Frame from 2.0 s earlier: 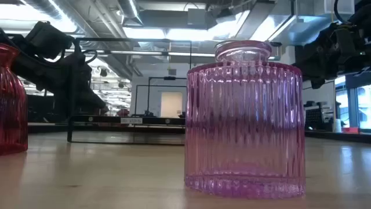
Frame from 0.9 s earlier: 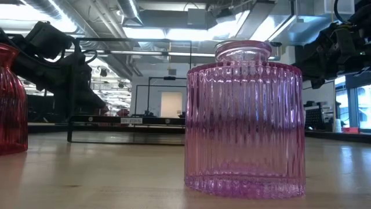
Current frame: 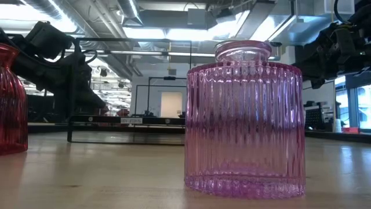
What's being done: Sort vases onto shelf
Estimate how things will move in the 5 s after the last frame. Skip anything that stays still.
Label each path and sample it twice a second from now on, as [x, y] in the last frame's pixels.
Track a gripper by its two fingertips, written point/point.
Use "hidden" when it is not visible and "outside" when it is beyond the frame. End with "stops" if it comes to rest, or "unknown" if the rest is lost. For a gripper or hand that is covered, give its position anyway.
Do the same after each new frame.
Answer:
robot's left gripper: [105, 106]/[105, 106] [105, 106]/[105, 106] [104, 106]/[104, 106] [105, 106]/[105, 106] [105, 106]/[105, 106] [105, 106]/[105, 106] [106, 106]/[106, 106] [117, 78]/[117, 78] outside outside outside

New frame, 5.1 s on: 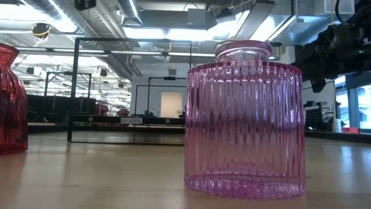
robot's right gripper: [283, 69]/[283, 69] [291, 36]/[291, 36] [294, 43]/[294, 43] [292, 46]/[292, 46] [294, 48]/[294, 48] outside outside outside stops

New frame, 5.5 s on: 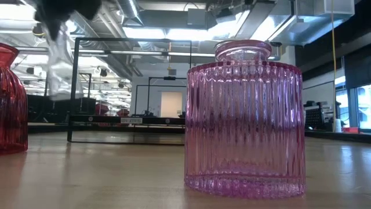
tall clear glass vase: [63, 66] [121, 68] [139, 79] [140, 86] [140, 89] [141, 91] [142, 90] [144, 90] [147, 89] stops
robot's left gripper: [54, 42]/[54, 42] [114, 47]/[114, 47] [135, 61]/[135, 61] [137, 64]/[137, 64] [141, 64]/[141, 63] [148, 49]/[149, 48] [122, 71]/[122, 71] [134, 87]/[134, 87] [136, 86]/[136, 86] [127, 61]/[127, 61] [113, 23]/[113, 23]
robot's right gripper: outside outside outside outside outside outside outside outside outside outside [220, 5]/[221, 9]

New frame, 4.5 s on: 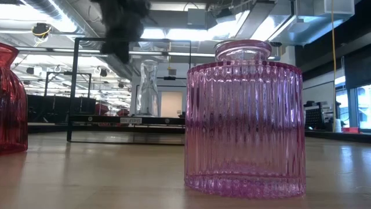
round clear glass vase: hidden hidden hidden hidden hidden hidden [197, 60] [187, 76] [177, 89] [174, 96] [174, 96]
robot's left gripper: [127, 61]/[127, 61] [113, 23]/[113, 23] [113, 25]/[113, 25] [113, 24]/[113, 24] [113, 25]/[113, 25] [113, 25]/[113, 25] [114, 28]/[114, 28] [118, 32]/[118, 32] stops
robot's right gripper: outside [220, 5]/[221, 9] [222, 75]/[227, 77] [227, 92]/[231, 93] [229, 103]/[233, 103] [232, 101]/[232, 101] [204, 46]/[204, 46] [192, 59]/[192, 59] [182, 71]/[182, 71] [178, 78]/[179, 79] [176, 76]/[180, 79]

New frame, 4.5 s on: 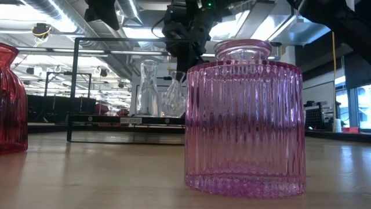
robot's right gripper: [178, 78]/[179, 79] [176, 76]/[180, 79] [170, 74]/[173, 77] [167, 72]/[170, 76] [168, 75]/[172, 78] [165, 72]/[169, 76] [165, 71]/[169, 75] [174, 62]/[177, 65] [195, 71]/[199, 73] [190, 95]/[194, 98] [183, 93]/[187, 96]

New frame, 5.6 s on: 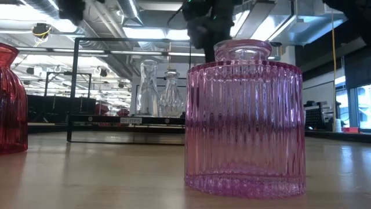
red ribbed glass vase: [5, 102] [5, 102] [5, 102] [3, 100] [0, 84] [46, 56] [98, 65] [122, 82] [133, 85] [135, 87] [135, 89]
robot's left gripper: [76, 24]/[76, 24] outside outside outside/[8, 54] outside [53, 31]/[54, 31] [101, 49]/[102, 48] [122, 65]/[123, 65] [130, 68]/[131, 67] [134, 67]/[137, 64] [128, 53]/[131, 50]
robot's right gripper: [209, 70]/[213, 73] [227, 59]/[230, 61] [243, 34]/[245, 35] [250, 21]/[253, 23] [251, 21]/[253, 23] [243, 18]/[245, 21] [244, 17]/[246, 20] [244, 18]/[246, 20] [246, 18]/[248, 21] [246, 18]/[248, 21] [238, 14]/[241, 18]

